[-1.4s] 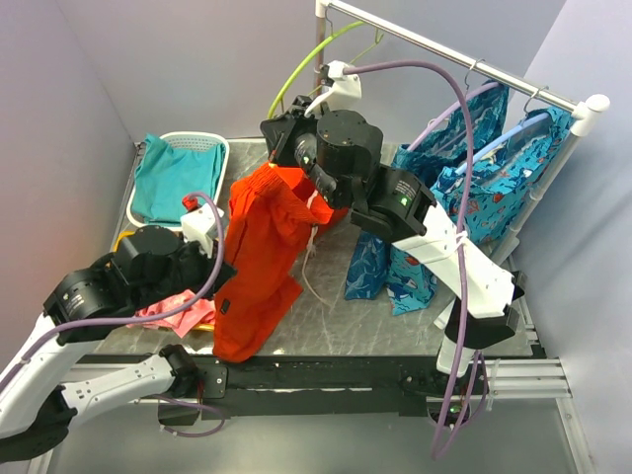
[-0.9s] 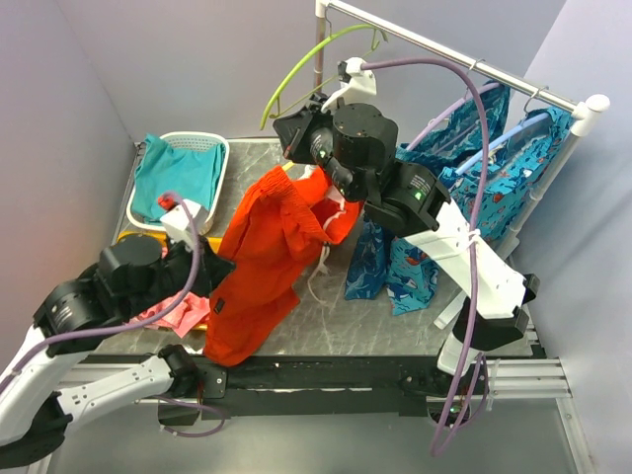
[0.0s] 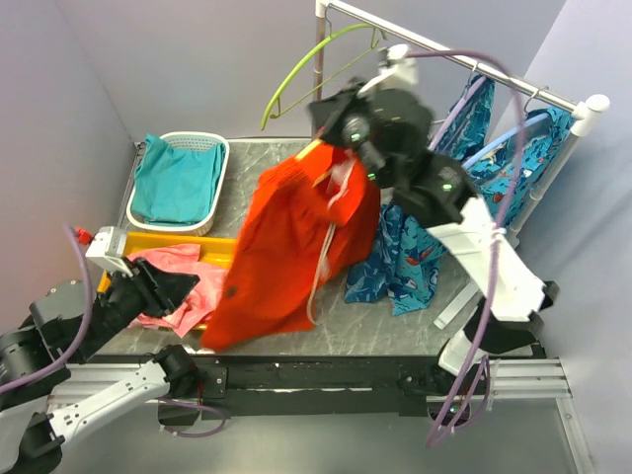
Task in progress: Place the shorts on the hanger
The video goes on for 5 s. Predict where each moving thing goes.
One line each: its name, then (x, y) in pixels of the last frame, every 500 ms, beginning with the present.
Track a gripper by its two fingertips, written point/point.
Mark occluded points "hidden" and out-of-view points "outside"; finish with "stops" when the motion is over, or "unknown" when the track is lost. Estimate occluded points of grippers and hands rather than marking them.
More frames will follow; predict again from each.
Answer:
orange shorts: (293, 245) (306, 233) (294, 247) (287, 256) (286, 258) (289, 252) (303, 227) (324, 192) (349, 153) (368, 152) (373, 159)
yellow hanger: (327, 150) (325, 146) (303, 157) (294, 167) (294, 171) (294, 168) (320, 145) (355, 108) (387, 68) (411, 66) (421, 77)
robot's left gripper: (190, 275)/(199, 276) (224, 251)/(239, 256) (229, 216)/(255, 231) (242, 207)/(270, 221) (265, 215)/(267, 216) (260, 217)/(263, 219) (275, 200)/(278, 202) (316, 150)/(319, 152) (349, 109)/(351, 111) (372, 104)/(375, 106) (382, 114)/(384, 117)
robot's right gripper: (312, 106)/(312, 106) (312, 109)/(312, 109) (287, 124)/(287, 124) (279, 131)/(279, 131) (280, 133)/(280, 133) (295, 155)/(325, 156) (326, 230)/(351, 223) (298, 328)/(319, 313) (295, 348)/(315, 333) (291, 352)/(311, 338) (290, 353)/(310, 339)

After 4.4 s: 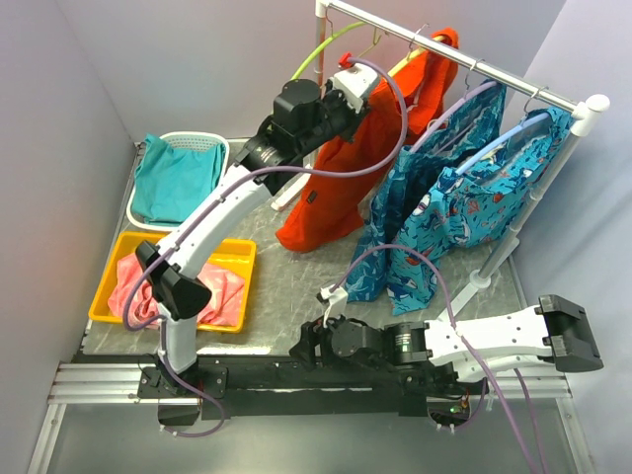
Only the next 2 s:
orange shorts: (367, 150) (372, 158) (375, 164) stops
yellow hanger: (409, 64) (419, 75) (427, 84) stops
robot's left gripper: (368, 105)/(371, 107) (380, 111)/(382, 113) (370, 92)/(399, 117) (283, 139)/(316, 153) (279, 282)/(307, 291)
robot's right gripper: (291, 351)/(311, 337) (290, 352)/(311, 338) (289, 353)/(310, 339) (292, 340)/(321, 325) (316, 323)/(343, 316)

